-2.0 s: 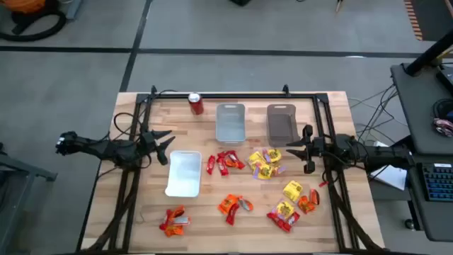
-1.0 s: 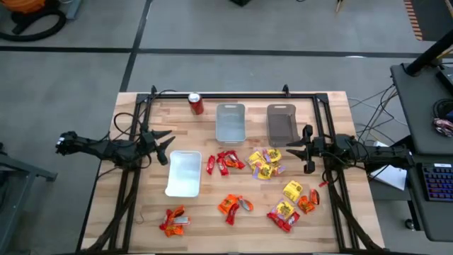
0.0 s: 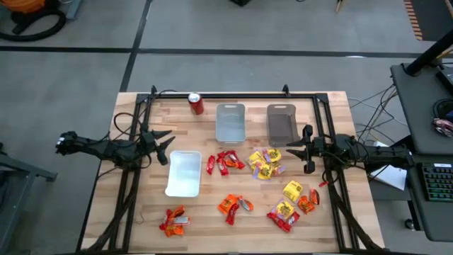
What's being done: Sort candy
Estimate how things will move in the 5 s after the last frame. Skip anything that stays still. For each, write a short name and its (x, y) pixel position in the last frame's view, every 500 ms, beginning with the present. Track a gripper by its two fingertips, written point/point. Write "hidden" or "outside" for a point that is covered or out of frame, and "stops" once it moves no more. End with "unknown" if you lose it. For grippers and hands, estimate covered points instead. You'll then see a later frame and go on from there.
robot's left gripper: (172, 132)/(175, 137) (172, 129)/(174, 132) (169, 124)/(171, 128) (169, 124)/(171, 127) (174, 128)/(174, 132) (186, 135)/(187, 140) (191, 136)/(193, 141) (195, 137)/(197, 142) stops
robot's right gripper: (284, 151)/(284, 148) (284, 152)/(284, 148) (284, 150)/(284, 147) (285, 147)/(285, 144) (281, 150)/(281, 148) (280, 162)/(281, 160) (281, 169)/(282, 167) (273, 173)/(276, 167) (267, 172)/(271, 166) (264, 174)/(267, 169) (265, 172)/(265, 172)

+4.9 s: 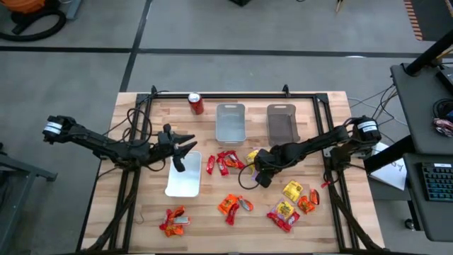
yellow and purple candy packet: (262, 170) (255, 168) (249, 166) (242, 166) (242, 166) (242, 166) (242, 166) (242, 166) (242, 166) hidden hidden
robot's right gripper: (265, 172)/(266, 171) (264, 171)/(264, 171) (257, 168)/(257, 168) (247, 153)/(247, 153) (251, 151)/(251, 151) (246, 168)/(245, 161) (242, 173)/(242, 164) (244, 171)/(244, 165) (245, 168)/(245, 168) (243, 163)/(243, 163) (230, 129)/(230, 129)

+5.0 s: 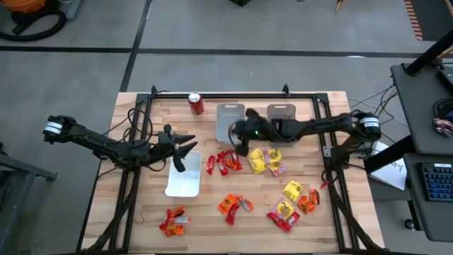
robot's left gripper: (196, 137)/(198, 142) (196, 137)/(198, 142) (196, 138)/(198, 143) (198, 140)/(199, 145) (205, 157)/(206, 163) (174, 198)/(176, 204) (156, 228)/(159, 234) (156, 221)/(162, 228) (161, 216)/(167, 222) (163, 218)/(168, 223) (164, 222)/(164, 222)
robot's right gripper: (230, 129)/(230, 129) (231, 117)/(232, 117) (230, 120)/(233, 114) (233, 133)/(235, 127) (248, 160)/(249, 154) (252, 171)/(253, 164) (252, 171)/(253, 165) (253, 174)/(253, 167) (254, 177)/(254, 171) stops

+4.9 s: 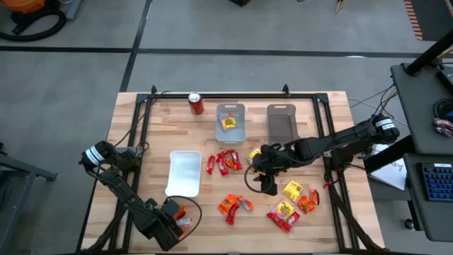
robot's left gripper: (165, 221)/(165, 221) (161, 223)/(162, 223) (178, 208)/(178, 209) (183, 175)/(183, 175) (181, 160)/(181, 161) (184, 158)/(184, 159) (185, 164)/(184, 165) (185, 165)/(184, 166) (183, 160)/(183, 163) (185, 158)/(185, 162) (200, 160)/(199, 164)

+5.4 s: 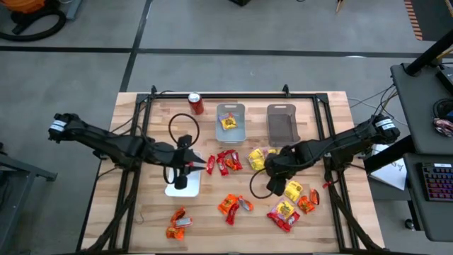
orange candy packet: (306, 205) (306, 205) (306, 205) (306, 205) (306, 205) (305, 205) (302, 201) (289, 172) (276, 144) hidden hidden
robot's left gripper: (206, 163)/(206, 168) (208, 163)/(207, 168) (208, 158)/(208, 163) (208, 158)/(208, 163) (208, 158)/(208, 163) (208, 158)/(208, 163) (208, 158)/(208, 163) (208, 158)/(208, 163) (212, 161)/(212, 165) stops
robot's right gripper: (276, 183)/(279, 178) (286, 184)/(290, 179) (288, 184)/(292, 177) (303, 203)/(309, 197) (304, 207)/(311, 201) (305, 204)/(308, 200) (304, 203)/(304, 203) (293, 197)/(293, 197) (270, 150)/(270, 150) (289, 117)/(289, 117) (290, 116)/(291, 116)

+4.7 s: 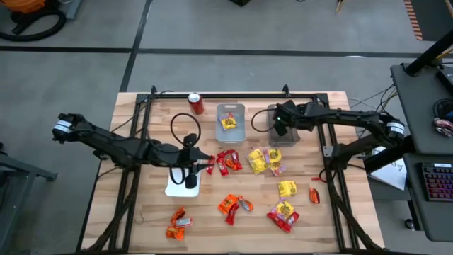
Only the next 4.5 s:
robot's left gripper: (214, 159)/(214, 164) (215, 161)/(215, 165) (215, 159)/(215, 163) (217, 158)/(218, 161) (219, 163)/(220, 165) (221, 164)/(222, 166) stops
robot's right gripper: (291, 117)/(291, 117) (289, 117)/(290, 116) (283, 122)/(287, 119) (273, 133)/(276, 130) (267, 147)/(269, 144) stops

